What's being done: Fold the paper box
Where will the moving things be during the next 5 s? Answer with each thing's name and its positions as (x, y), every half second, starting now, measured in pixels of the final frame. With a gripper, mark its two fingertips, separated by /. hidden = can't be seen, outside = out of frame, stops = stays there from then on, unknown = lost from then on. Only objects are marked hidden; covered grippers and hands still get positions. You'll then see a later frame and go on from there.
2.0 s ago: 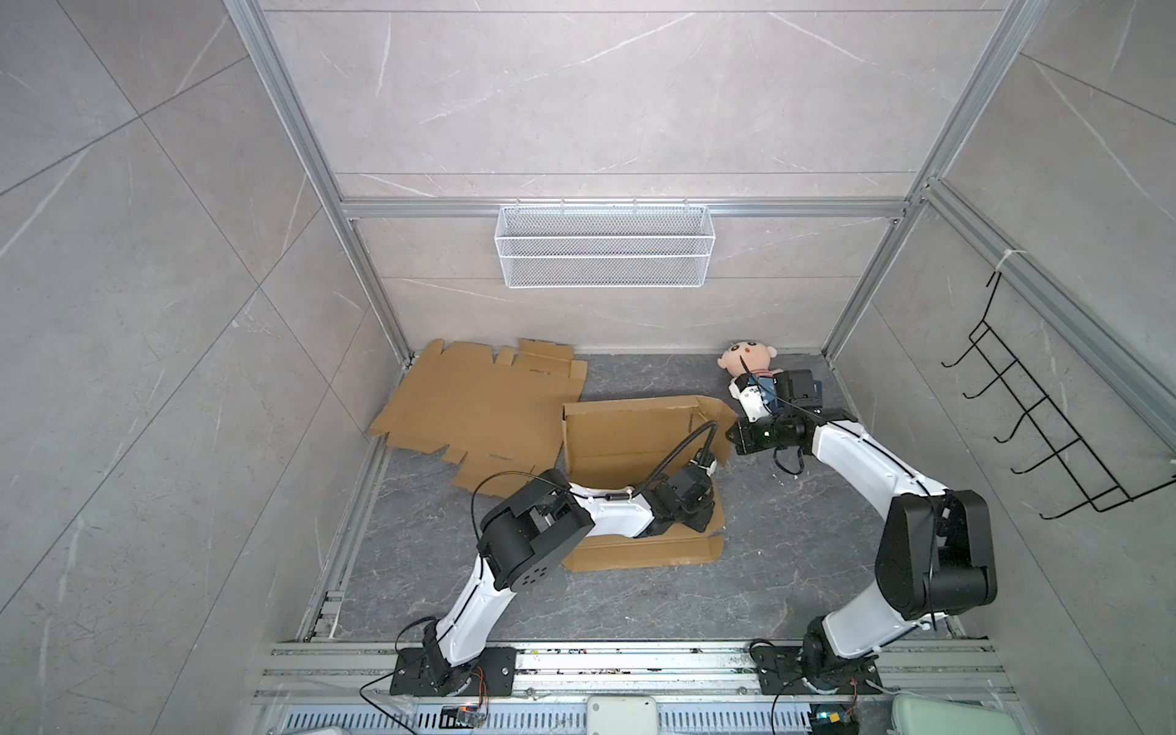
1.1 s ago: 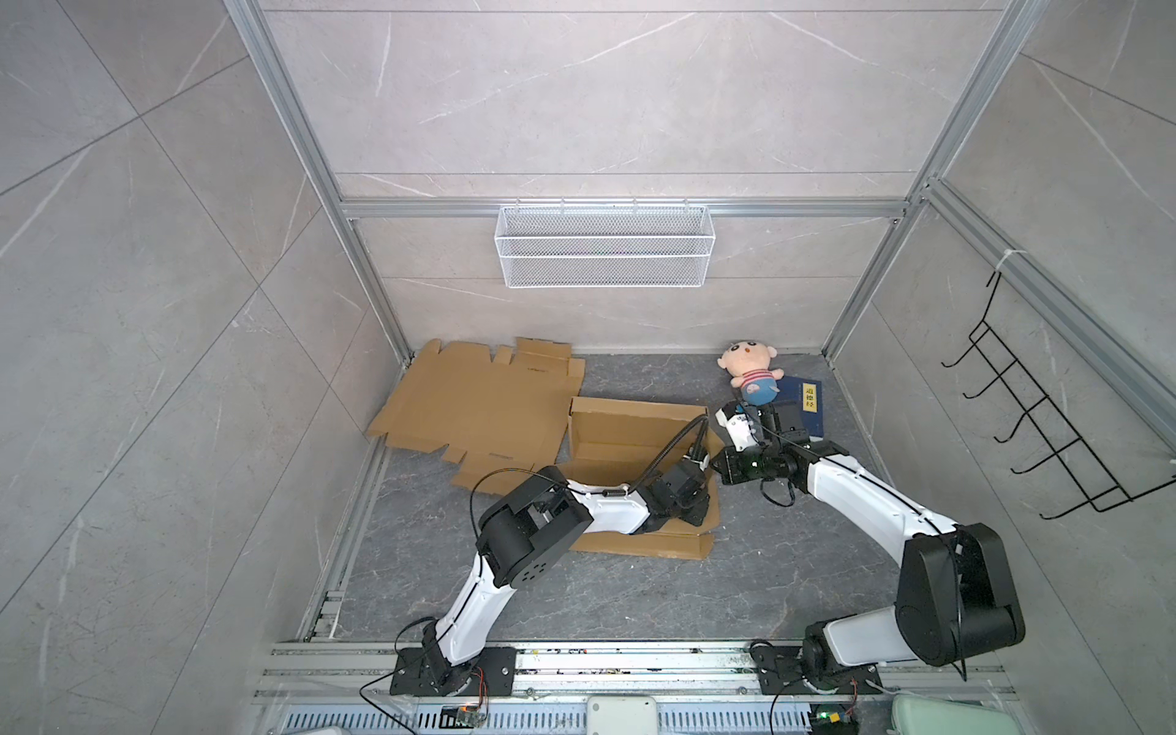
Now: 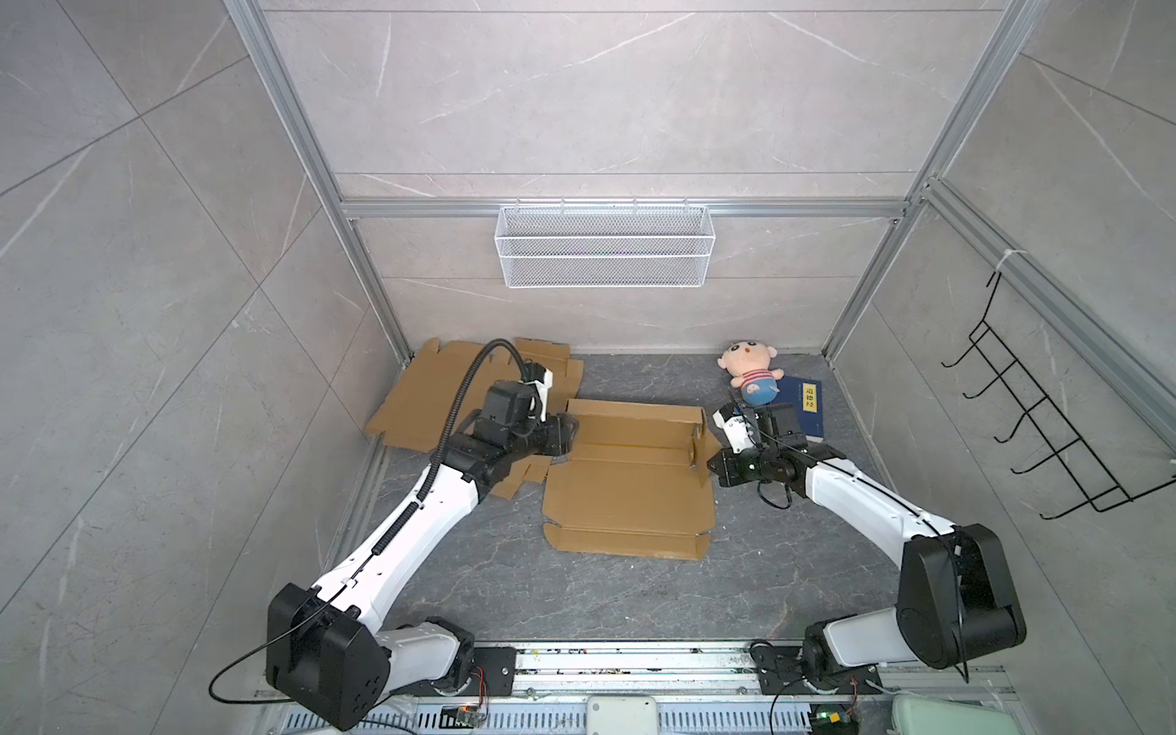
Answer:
robot's left gripper: (553, 426)/(578, 426) (556, 421)/(579, 414) (552, 411)/(573, 402) stops
robot's right gripper: (709, 466)/(710, 466) (709, 466)/(710, 466) (709, 466)/(711, 465) (709, 466)/(710, 465) (704, 474)/(715, 472) (715, 441)/(734, 442) (720, 440)/(741, 440) (686, 444)/(709, 435) (678, 424)/(701, 415) (695, 412)/(699, 410) (699, 418)/(701, 417)

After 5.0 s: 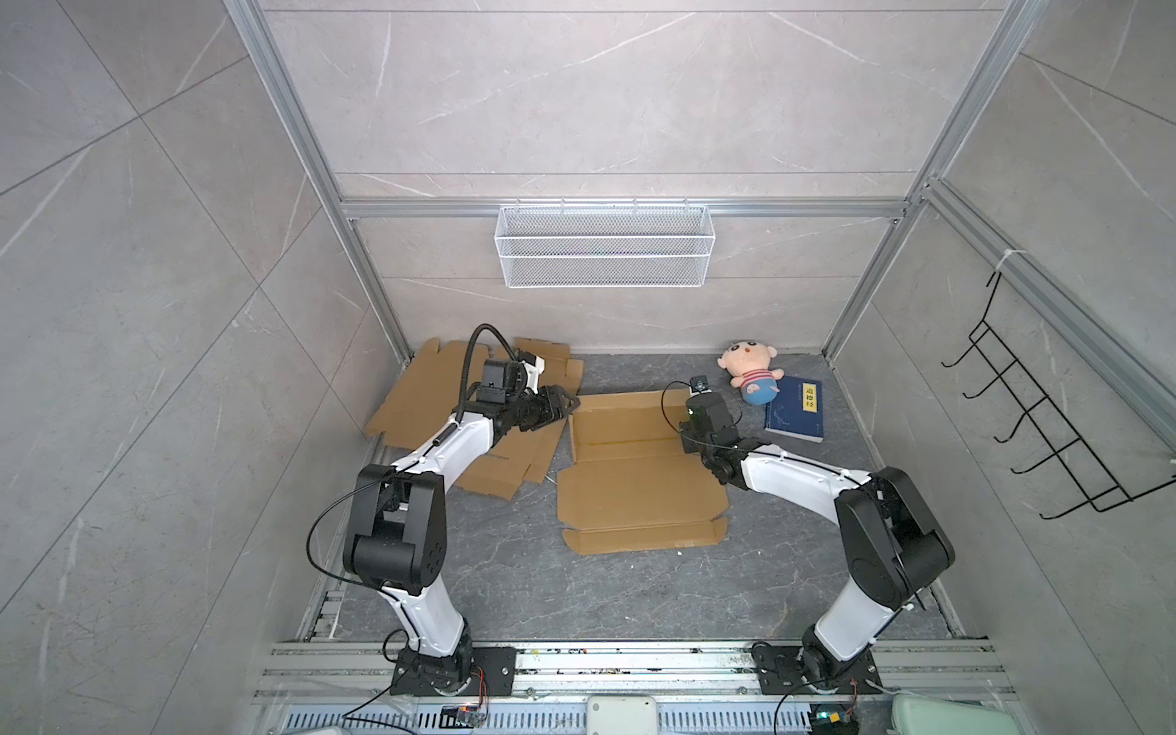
brown cardboard box: (639, 474) (642, 482) (643, 483) (641, 483) (635, 489) (630, 502) (625, 514) (620, 523) stops
robot's left gripper: (560, 411)/(577, 402) (541, 419)/(564, 413) (559, 439)/(581, 440) (573, 431)/(576, 431) (574, 432)/(575, 432) (578, 430)/(579, 430) (574, 447)/(576, 448) (575, 459)/(577, 459) (574, 463)/(577, 464) (577, 466)/(579, 467) (581, 471)/(583, 471)
robot's right gripper: (699, 419)/(702, 418) (701, 424)/(703, 423) (700, 424)/(703, 423) (697, 424)/(705, 423) (702, 431)/(704, 431) (709, 439)/(712, 439) (696, 480)/(704, 481) (679, 495)/(708, 497) (686, 483)/(717, 486) (702, 508)/(717, 510) (707, 510)/(716, 509)

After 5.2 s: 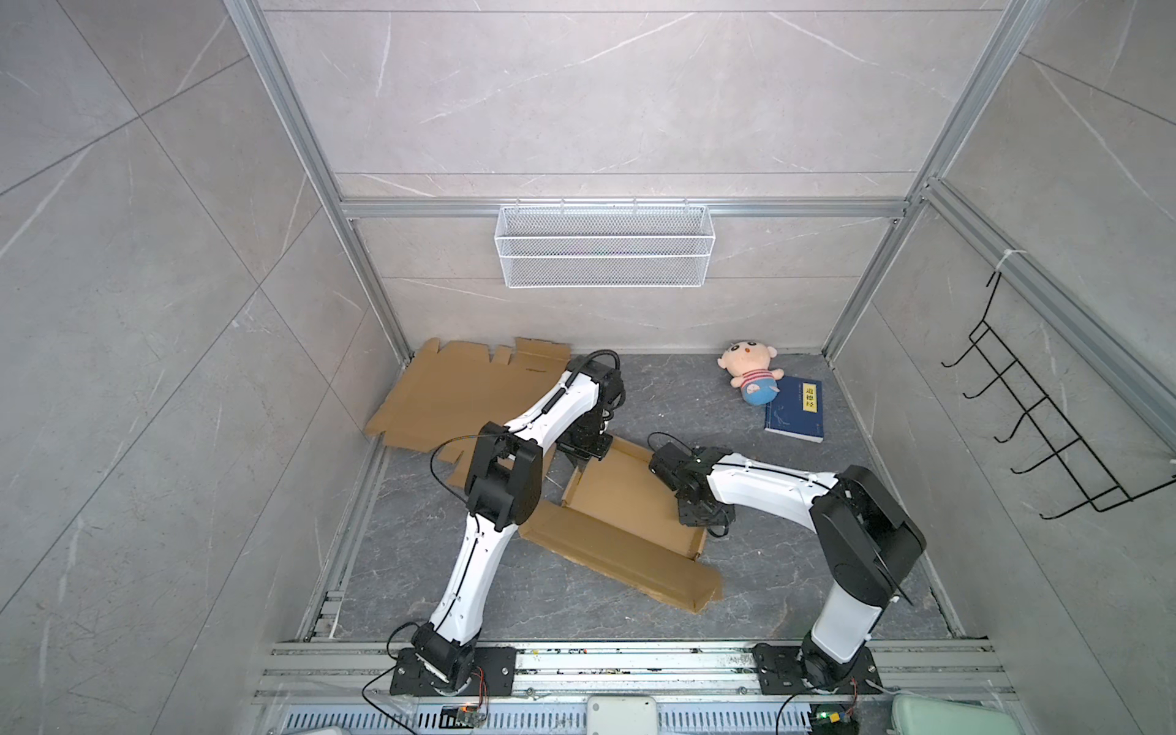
brown cardboard box: (623, 524) (617, 533) (622, 526) (640, 499) (642, 494) (645, 485) (646, 483) (645, 483) (645, 483) (648, 474) (654, 459)
robot's left gripper: (581, 470)/(582, 471) (581, 469)/(583, 470) (580, 468)/(585, 470) (580, 456)/(593, 463) (572, 406)/(594, 414) (540, 365)/(566, 372) (516, 372)/(543, 374) (500, 410)/(533, 408) (490, 424)/(521, 418) (476, 422)/(504, 412) (487, 456)/(511, 439)
robot's right gripper: (701, 515)/(722, 513) (692, 501)/(727, 502) (667, 463)/(694, 450) (654, 462)/(677, 451) (652, 457)/(665, 454) (688, 478)/(698, 481) (699, 503)/(719, 518) (690, 423)/(717, 418) (670, 432)/(689, 419) (666, 442)/(679, 435) (713, 473)/(725, 474)

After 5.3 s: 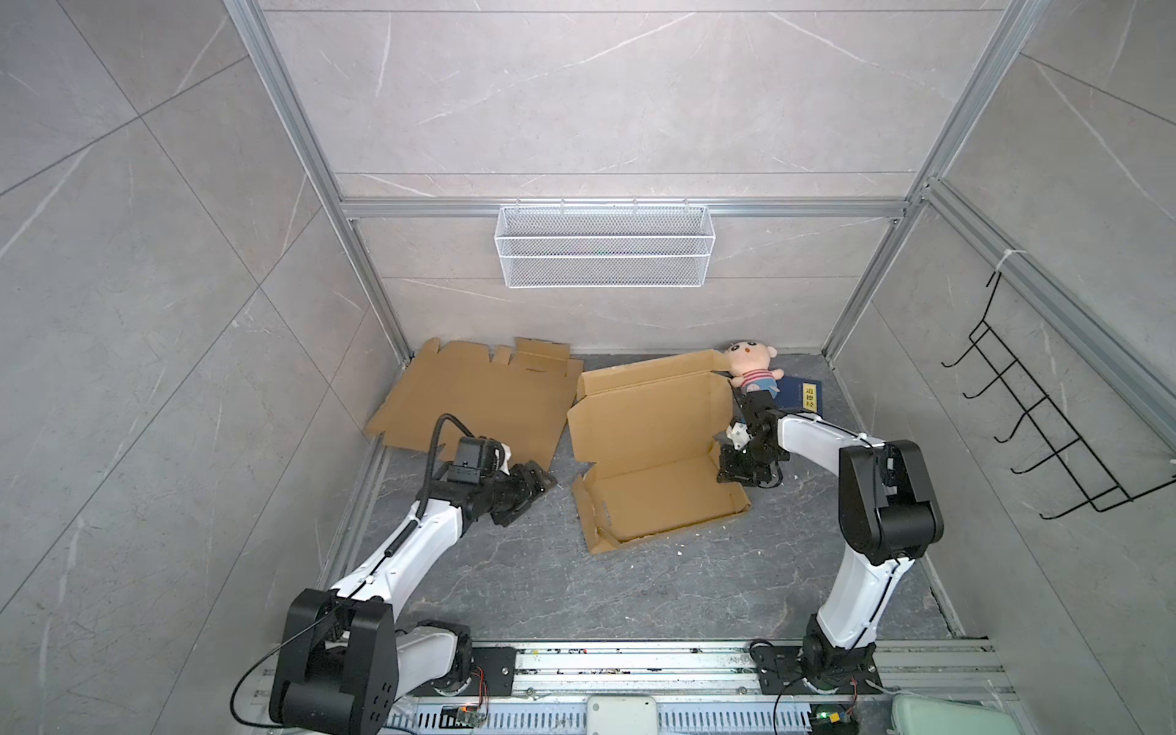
robot's left gripper: (531, 504)/(554, 481) (573, 509)/(595, 486) (580, 495)/(603, 473) (588, 486)/(610, 469) (552, 480)/(575, 460) (572, 480)/(592, 459) (580, 477)/(598, 457) (583, 478)/(601, 463) (585, 480)/(602, 475) (577, 486)/(587, 486) (577, 485)/(578, 485)

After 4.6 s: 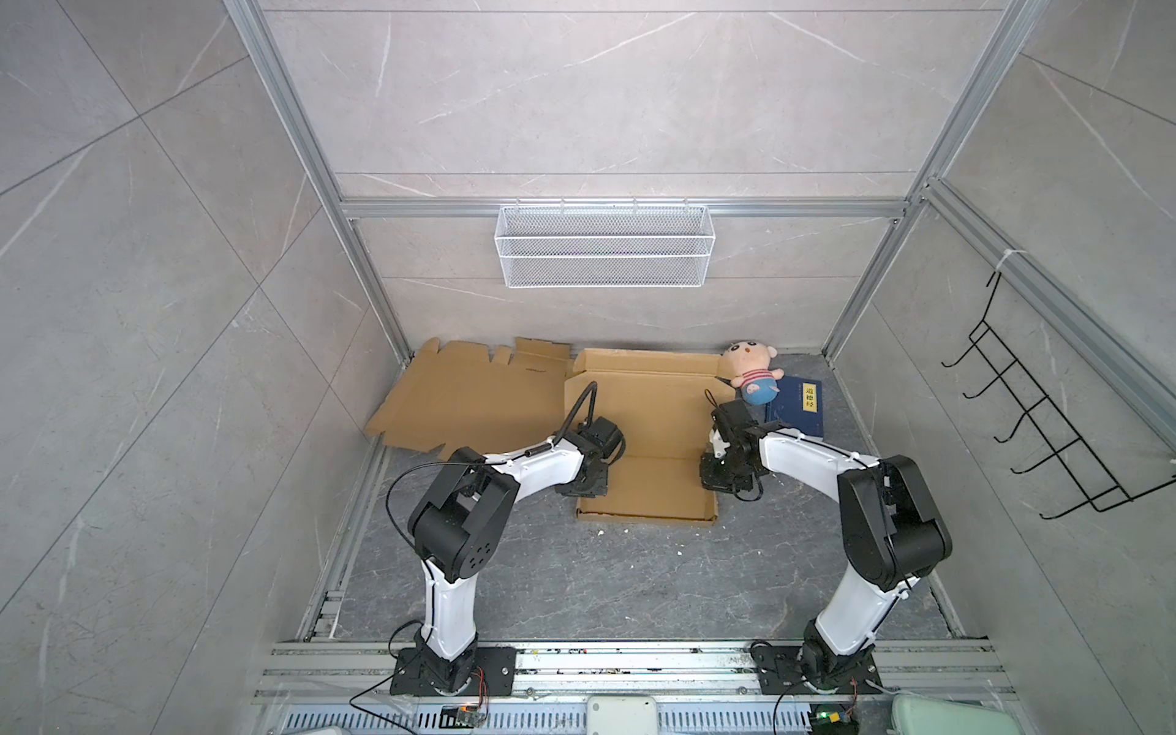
robot's left gripper: (577, 487)/(584, 487) (577, 485)/(578, 485) (574, 484)/(579, 485) (568, 477)/(583, 477) (568, 464)/(582, 464) (574, 472)/(575, 472) (575, 473)/(576, 473) (574, 473)/(575, 473) (561, 472)/(571, 473) (554, 465)/(573, 467) (551, 464)/(567, 464)
robot's right gripper: (703, 485)/(713, 487) (704, 486)/(713, 487) (703, 486)/(713, 488) (703, 486)/(713, 488) (703, 486)/(713, 488) (702, 485)/(712, 487) (691, 481)/(726, 487) (716, 427)/(760, 437) (710, 426)/(740, 435) (704, 429)/(731, 438) (700, 430)/(726, 438)

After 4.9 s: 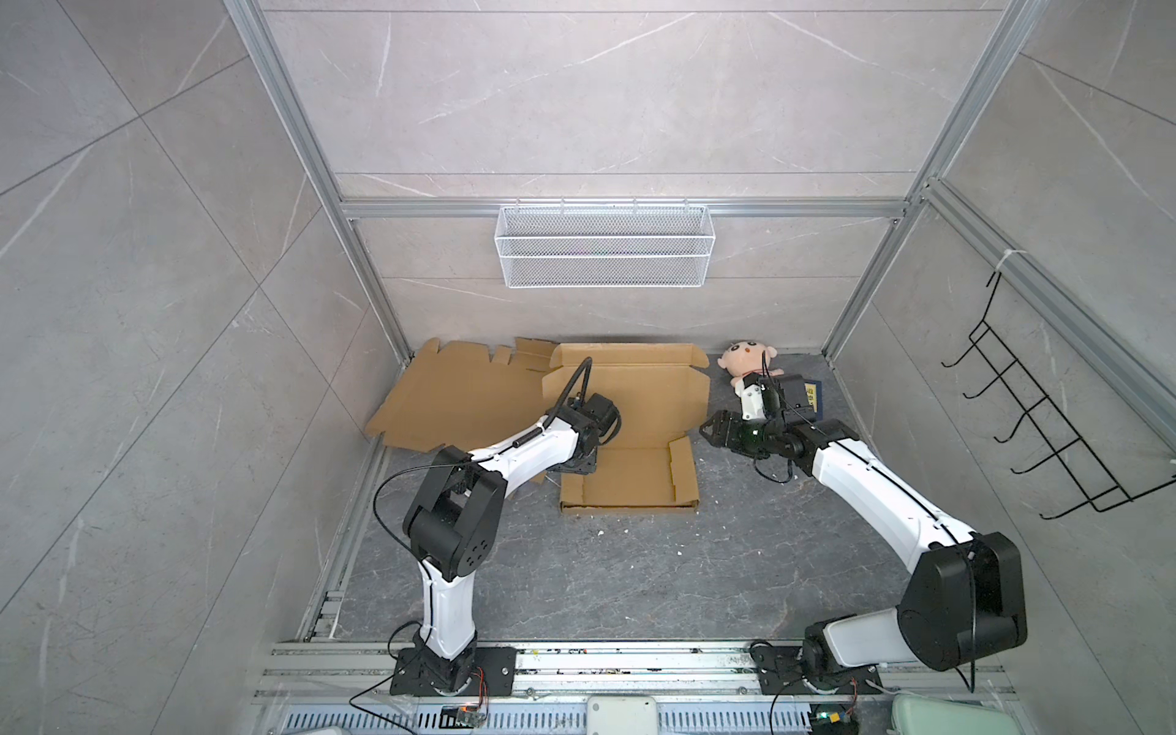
robot's left gripper: (553, 461)/(571, 462) (555, 476)/(557, 476) (556, 474)/(557, 475) (561, 476)/(562, 476) (562, 477)/(563, 477) (553, 481)/(565, 482) (550, 470)/(567, 471) (554, 481)/(554, 481) stops
robot's right gripper: (700, 430)/(726, 438) (698, 454)/(725, 461) (677, 485)/(701, 485) (688, 487)/(691, 486) (688, 487)/(692, 486) (683, 481)/(701, 478) (680, 480)/(704, 476) (686, 482)/(695, 481) (689, 442)/(719, 442) (691, 394)/(719, 387) (685, 405)/(694, 403)

